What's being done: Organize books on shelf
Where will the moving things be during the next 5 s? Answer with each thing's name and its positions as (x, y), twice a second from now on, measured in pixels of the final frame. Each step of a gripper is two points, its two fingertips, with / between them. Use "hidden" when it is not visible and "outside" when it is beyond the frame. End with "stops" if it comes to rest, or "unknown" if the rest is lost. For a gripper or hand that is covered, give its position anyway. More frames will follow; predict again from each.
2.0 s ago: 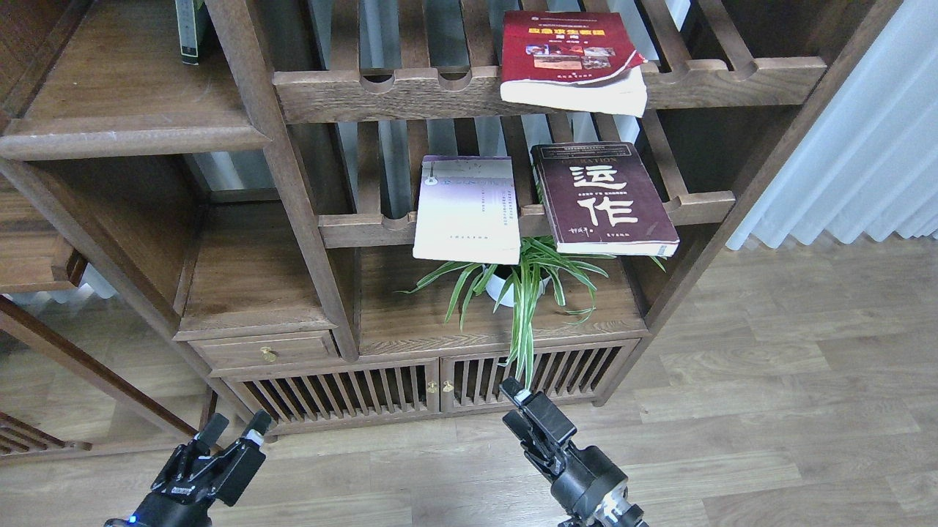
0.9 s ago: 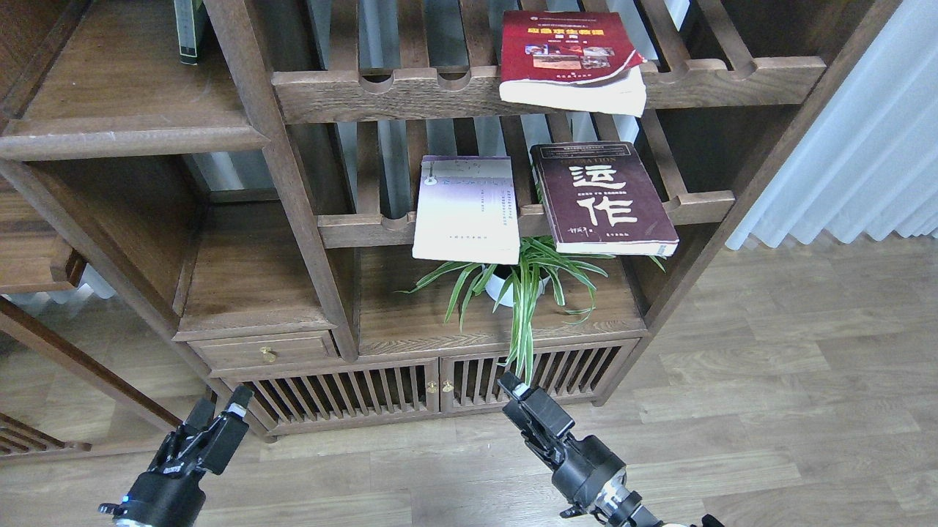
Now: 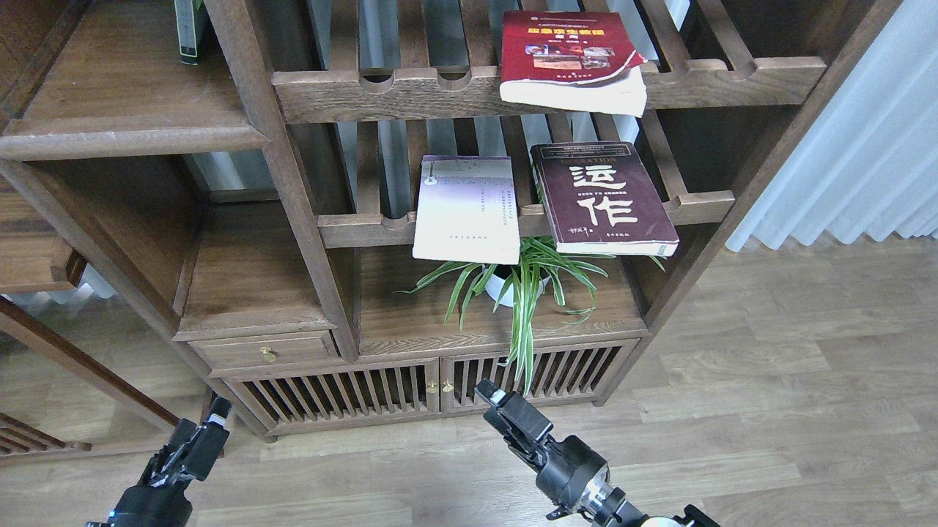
maroon book with white characters: (604, 198) (604, 198) (604, 198) (604, 198) (604, 196) (606, 205) (608, 280) (570, 379) (529, 396) (491, 407) (453, 419)
robot's left gripper: (185, 387)/(240, 420) (167, 390)/(224, 421) (163, 388)/(221, 419) (158, 380)/(216, 410) (150, 377)/(210, 407) (145, 377)/(206, 406) (162, 392)/(220, 423) (224, 417)/(262, 459) (268, 510)/outside (317, 449)/(361, 493) (303, 408)/(354, 446)
robot's right gripper: (502, 375)/(458, 421) (576, 280)/(523, 302) (615, 233)/(559, 240) (624, 231)/(574, 234) (610, 226)/(608, 226) (610, 209)/(608, 209) (626, 308)/(625, 308) (580, 408)/(578, 409) (551, 412)/(549, 413) (534, 390)/(531, 391) (490, 414)/(488, 416)

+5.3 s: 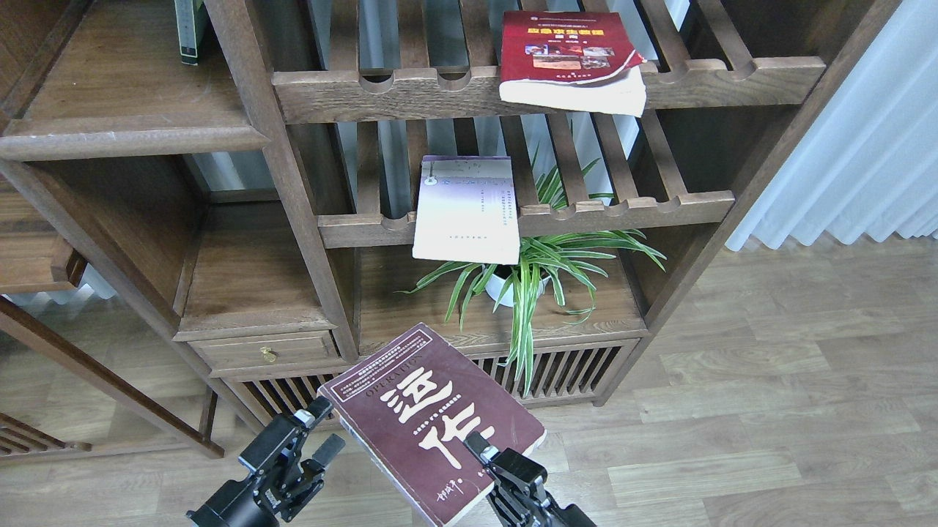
maroon book with white characters: (432, 425) (425, 429) (423, 432) (422, 432) (384, 416) (271, 360) (134, 229) (106, 77) (79, 24) (41, 21) (35, 17)
robot's left gripper: (317, 396)/(369, 437) (336, 412)/(385, 456) (372, 414)/(400, 441) (395, 423)/(398, 426) (379, 412)/(380, 414) (278, 373)/(280, 375) (111, 226)/(113, 228) outside outside outside outside
robot's right gripper: (466, 439)/(463, 441) (458, 446)/(455, 449) (457, 451)/(454, 453) (457, 453)/(454, 456) (474, 450)/(425, 503) (478, 459)/(430, 511) (482, 471)/(435, 524) (482, 471)/(436, 524) (482, 468)/(436, 521) stops

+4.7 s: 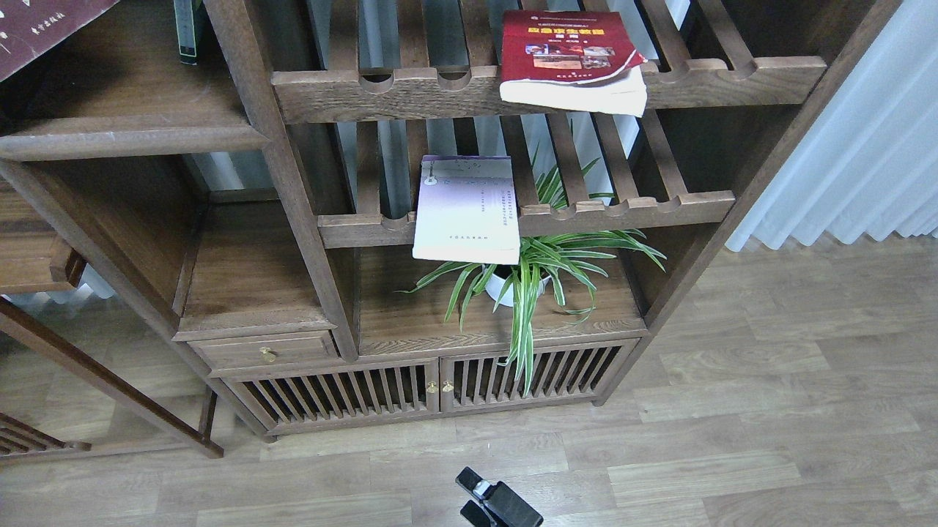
maroon book with white characters: (38, 21) (32, 15) (58, 13) (91, 12) (104, 12) (117, 12) (133, 6) (152, 10) (151, 13) (131, 13) (147, 18)
robot's right gripper: (482, 465)/(435, 517) (479, 445)/(433, 497) (490, 374)/(444, 419) (511, 321)/(463, 359) (525, 303)/(475, 338) (526, 302)/(475, 336) (526, 299)/(475, 333) (534, 286)/(482, 318) (540, 267)/(487, 298) (539, 257)/(486, 288) (539, 254)/(485, 285)

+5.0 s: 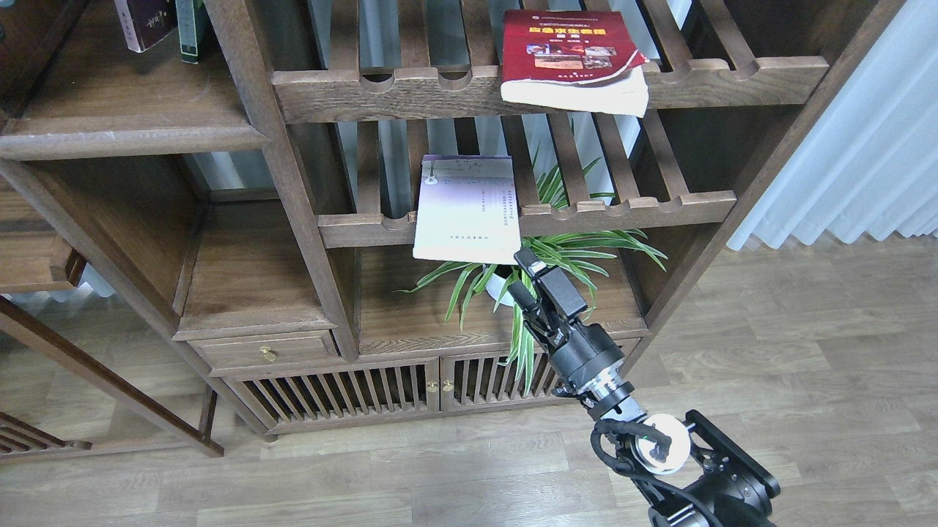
maroon book with white characters: (147, 18) (150, 18) (164, 38) stops
robot's left gripper: outside outside outside outside outside outside outside/(121, 40) (163, 110)/(200, 187) (177, 253)/(228, 308) (161, 280)/(214, 329) (144, 276)/(200, 324)
robot's right gripper: (539, 254)/(485, 285) (539, 254)/(485, 285) (539, 253)/(485, 284) (538, 254)/(484, 285) (534, 254)/(481, 287) (525, 228)/(469, 264) (521, 177)/(458, 221) (535, 199)/(472, 243) (532, 141)/(462, 190) (549, 87)/(481, 127) (577, 67)/(505, 104)

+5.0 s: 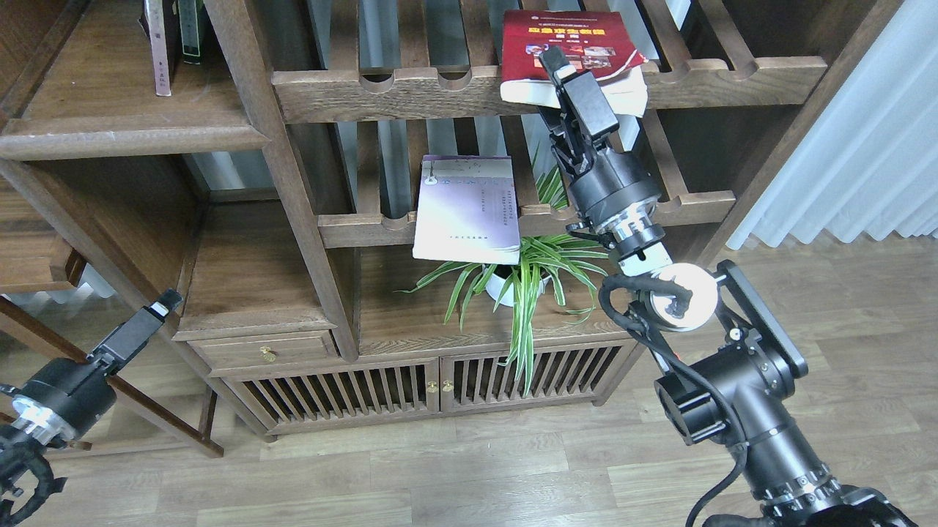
red book: (573, 62) (573, 62) (569, 51) (565, 46) (608, 97) (697, 260) (576, 349) (513, 400) (493, 412) (466, 433) (440, 428)
robot's left gripper: (143, 276)/(199, 324) (135, 273)/(193, 320) (133, 271)/(192, 318) (132, 274)/(190, 321) (167, 298)/(220, 343) (199, 327)/(247, 372) (351, 378)/(399, 416) (352, 369)/(405, 400) (404, 391)/(452, 428) (431, 409)/(454, 427) (440, 416)/(440, 416)
robot's right gripper: (579, 61)/(508, 97) (597, 50)/(533, 78) (596, 77)/(580, 82) (589, 61)/(586, 62) (652, 150)/(649, 151) (742, 284)/(738, 284) (615, 369)/(611, 370) (549, 422)/(545, 423) (526, 424)/(522, 426) (502, 440)/(499, 442) (518, 436)/(475, 471)

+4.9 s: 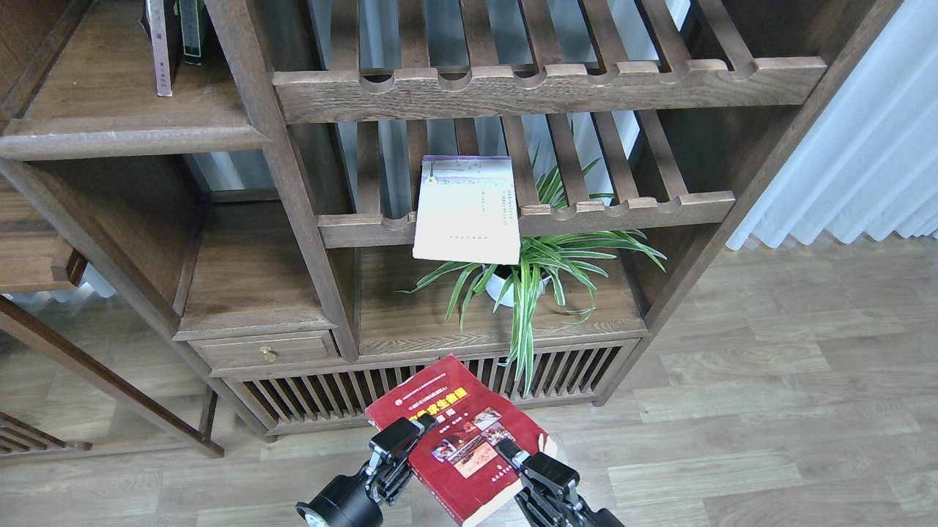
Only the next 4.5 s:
red book: (460, 439) (323, 362) (158, 179) (105, 108) (48, 62) (41, 22) hidden (66, 6) hidden hidden
robot's left gripper: (441, 418)/(442, 419) (316, 340)/(316, 340) (172, 171)/(172, 171) (92, 68)/(92, 69) outside outside outside outside outside outside
robot's right gripper: (502, 440)/(485, 455) (513, 437)/(467, 483) (515, 437)/(469, 483) (513, 429)/(467, 474) (512, 422)/(466, 467) (521, 403)/(474, 445) (526, 357)/(477, 396) (542, 335)/(491, 367) (542, 333)/(490, 365) (543, 291)/(489, 323)

